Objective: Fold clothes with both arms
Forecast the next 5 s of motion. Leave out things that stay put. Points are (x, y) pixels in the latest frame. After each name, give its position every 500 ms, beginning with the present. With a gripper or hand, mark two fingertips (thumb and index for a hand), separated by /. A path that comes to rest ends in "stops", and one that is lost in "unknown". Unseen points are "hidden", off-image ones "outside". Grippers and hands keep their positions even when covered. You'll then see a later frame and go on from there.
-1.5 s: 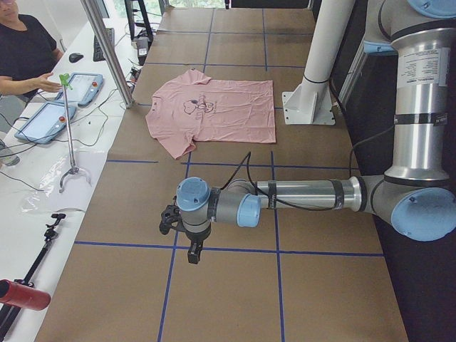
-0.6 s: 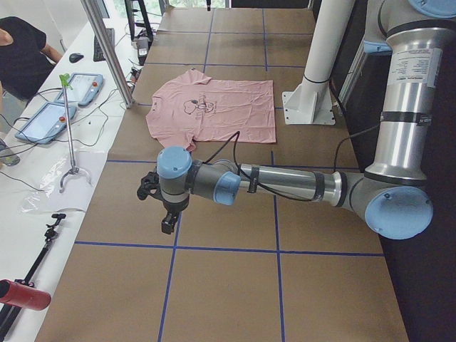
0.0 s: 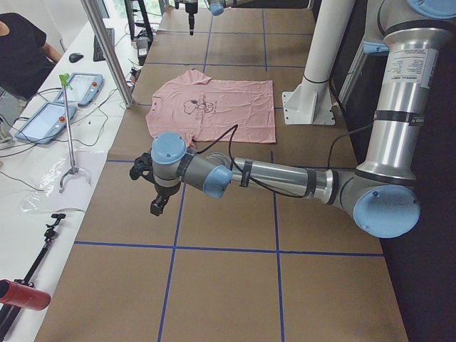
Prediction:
hand on the left: outside outside (11, 44)/(25, 48) (18, 48)/(31, 52) (26, 52)/(40, 57) (34, 57)/(48, 62) (42, 61)/(54, 67) (50, 66)/(59, 72) (31, 57)/(42, 61) (6, 45)/(20, 45) (8, 46)/(22, 45)
hand on the right: outside outside (26, 46)/(20, 54) (21, 42)/(18, 46) (15, 38)/(15, 35) (9, 33)/(11, 25) outside outside outside (19, 35)/(19, 43) (23, 36)/(21, 43)
robot's left gripper: (160, 211)/(174, 190) (159, 203)/(171, 182) (159, 200)/(170, 179) stops
robot's right gripper: (192, 36)/(191, 31) (189, 60)/(189, 54) (192, 70)/(192, 63) (194, 72)/(194, 66) (194, 73)/(194, 67) (193, 73)/(193, 69) (192, 71)/(192, 71) (189, 73)/(189, 72) (188, 82)/(188, 81) (181, 86)/(181, 86) (180, 89)/(180, 84)

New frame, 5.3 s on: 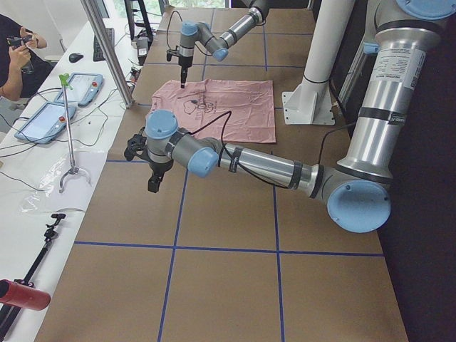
hand on the left: (11, 48)/(25, 46) (7, 55)/(22, 56) (5, 60)/(20, 62) outside outside outside (33, 78)/(39, 83) (34, 80)/(39, 85) (35, 85)/(40, 89) (36, 89)/(40, 92) (36, 90)/(39, 93)
hand on the right: (26, 36)/(22, 43) (27, 38)/(22, 44) (32, 43)/(28, 48) (44, 53)/(44, 59) (55, 62)/(58, 68) (51, 64)/(57, 69) (46, 62)/(52, 68) outside outside outside outside
robot's left gripper: (156, 189)/(166, 169) (167, 171)/(171, 153) (178, 159)/(176, 143) (179, 158)/(177, 143) (178, 161)/(176, 147) (178, 161)/(176, 149) (176, 161)/(175, 149) (176, 161)/(175, 150) (175, 157)/(175, 154) (175, 148)/(175, 147) (175, 124)/(175, 124)
robot's right gripper: (182, 88)/(183, 81) (194, 76)/(197, 67) (203, 60)/(206, 52) (207, 57)/(209, 49) stops

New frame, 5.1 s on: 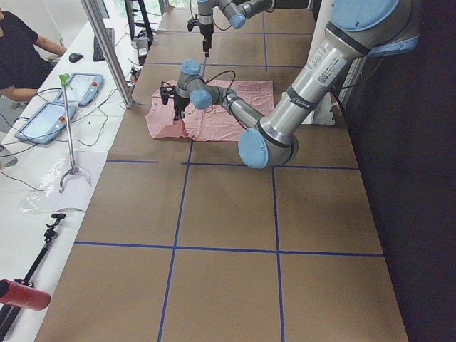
robot's left gripper: (176, 120)/(176, 119) (180, 114)/(180, 114) (184, 114)/(181, 102) (199, 115)/(197, 101) (215, 116)/(214, 101) (222, 117)/(221, 103) (223, 117)/(222, 102) (223, 117)/(222, 103) (223, 117)/(222, 103) (224, 117)/(223, 103) (228, 122)/(226, 108)
robot's right gripper: (207, 57)/(209, 49) (207, 57)/(210, 49) (208, 58)/(210, 50) (220, 65)/(223, 58) (252, 78)/(256, 71) (267, 83)/(270, 76) (269, 85)/(272, 77) (270, 87)/(272, 78) (270, 86)/(272, 81) (270, 83)/(271, 83) (270, 81)/(270, 81)

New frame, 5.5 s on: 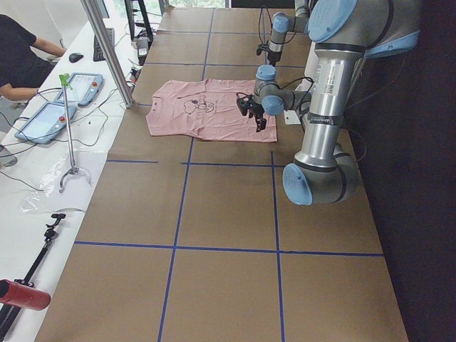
pink t-shirt: (213, 110) (213, 110) (213, 110) (213, 110) (213, 110) (214, 110) (216, 109) (218, 108) (221, 109) (224, 110) (224, 110)
robot's left gripper: (257, 132)/(250, 119) (273, 141)/(264, 129) (278, 144)/(269, 133) (278, 144)/(271, 134) (278, 145)/(271, 136) (275, 142)/(273, 140) (273, 137)/(273, 137) (279, 122)/(279, 122) (296, 106)/(296, 106) (296, 105)/(296, 104) (267, 111)/(266, 110)
robot's right gripper: (268, 80)/(268, 80) (268, 80)/(268, 80) (268, 80)/(268, 80) (268, 79)/(268, 79) (268, 79)/(268, 79) (268, 79)/(268, 79) (266, 77)/(266, 77) (270, 71)/(270, 71) (285, 62)/(285, 62) (282, 61)/(283, 61) (248, 64)/(248, 64)

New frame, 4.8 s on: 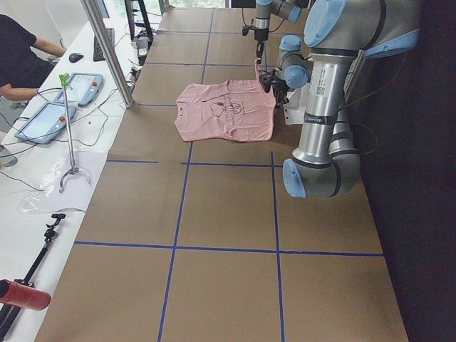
pink t-shirt: (227, 110) (221, 111) (216, 113) (210, 114) stops
robot's left gripper: (278, 108)/(278, 108) (242, 115)/(241, 114) (203, 127)/(202, 126) (188, 139)/(188, 139) (187, 137)/(187, 137) (187, 139)/(186, 134) (190, 137)/(187, 124) (196, 127)/(192, 113) (200, 124)/(196, 109) stops
robot's right gripper: (260, 64)/(260, 64) (223, 65)/(223, 65) (202, 71)/(202, 71) (190, 78)/(190, 78) (186, 79)/(186, 79) (186, 80)/(187, 78) (192, 79)/(195, 73) (217, 79)/(220, 73) (230, 85)/(232, 79) (232, 86)/(232, 83) (231, 83)/(231, 83)

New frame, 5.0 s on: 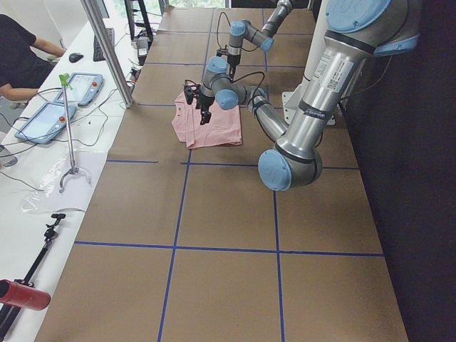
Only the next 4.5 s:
pink t-shirt: (209, 115) (220, 107) (229, 100) (235, 98) (240, 95) (241, 95) (241, 95) (241, 95) (238, 97) (235, 99)
robot's left gripper: (201, 125)/(197, 110) (204, 122)/(200, 108) (211, 119)/(207, 105) (229, 117)/(223, 103) (254, 122)/(245, 111) (258, 126)/(250, 117) (257, 129)/(249, 120) (254, 128)/(251, 124) (250, 125)/(250, 125) (230, 127)/(230, 126)
robot's right gripper: (231, 83)/(231, 83) (240, 75)/(240, 74) (271, 72)/(271, 72) (276, 70)/(277, 67) (261, 65)/(264, 60) (258, 64)/(262, 60) stops

